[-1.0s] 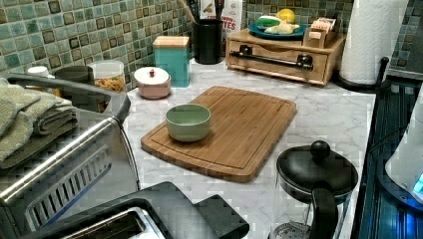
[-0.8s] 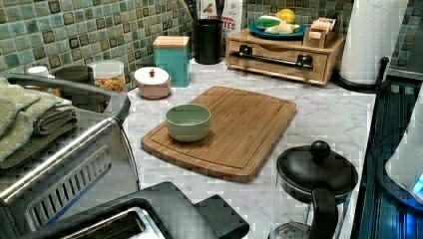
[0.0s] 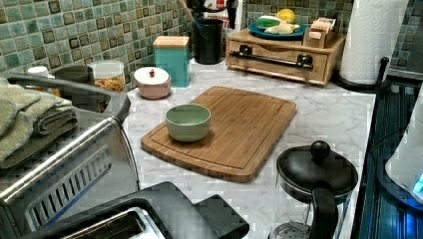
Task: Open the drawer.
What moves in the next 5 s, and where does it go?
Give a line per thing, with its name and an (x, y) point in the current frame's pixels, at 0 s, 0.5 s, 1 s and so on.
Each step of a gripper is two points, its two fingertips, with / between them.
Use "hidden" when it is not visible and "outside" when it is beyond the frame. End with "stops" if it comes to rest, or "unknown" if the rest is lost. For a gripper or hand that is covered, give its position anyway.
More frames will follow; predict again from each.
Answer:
black robot gripper: (203, 31)/(233, 28) (230, 40)/(250, 34) (251, 36)/(266, 28) (253, 41)/(265, 32) (255, 46)/(264, 35) (254, 51)/(262, 41) (252, 58)/(260, 47) (255, 69)/(263, 57) (254, 77)/(262, 63) (253, 84)/(261, 69) (247, 93)/(256, 76)

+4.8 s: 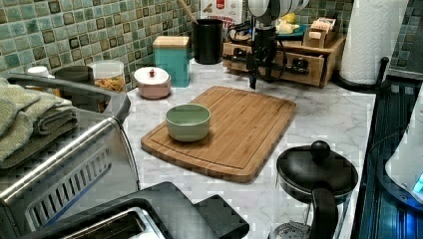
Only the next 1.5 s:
wooden drawer with black handle: (280, 58) (270, 65) (262, 70) (262, 70)
black robot gripper: (252, 89)/(260, 73) (240, 98)/(249, 80) (232, 108)/(242, 88) (233, 104)/(242, 86)

